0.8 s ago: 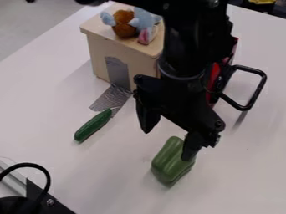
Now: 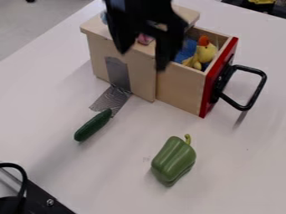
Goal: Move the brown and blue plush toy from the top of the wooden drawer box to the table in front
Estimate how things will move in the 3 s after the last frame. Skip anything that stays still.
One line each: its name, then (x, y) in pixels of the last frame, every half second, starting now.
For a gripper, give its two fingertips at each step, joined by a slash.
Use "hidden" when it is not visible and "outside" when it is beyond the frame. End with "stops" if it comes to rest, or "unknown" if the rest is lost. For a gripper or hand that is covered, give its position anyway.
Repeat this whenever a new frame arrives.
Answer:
brown and blue plush toy: (133, 23) (133, 23) (131, 22) (126, 22) (127, 24) (130, 76) (132, 106)
black robot gripper: (122, 53)/(160, 71) (118, 18)/(151, 31) (113, 15)/(145, 29) (109, 23)/(135, 36) (111, 29)/(126, 39) (113, 85)/(125, 92) (114, 118)/(124, 123)

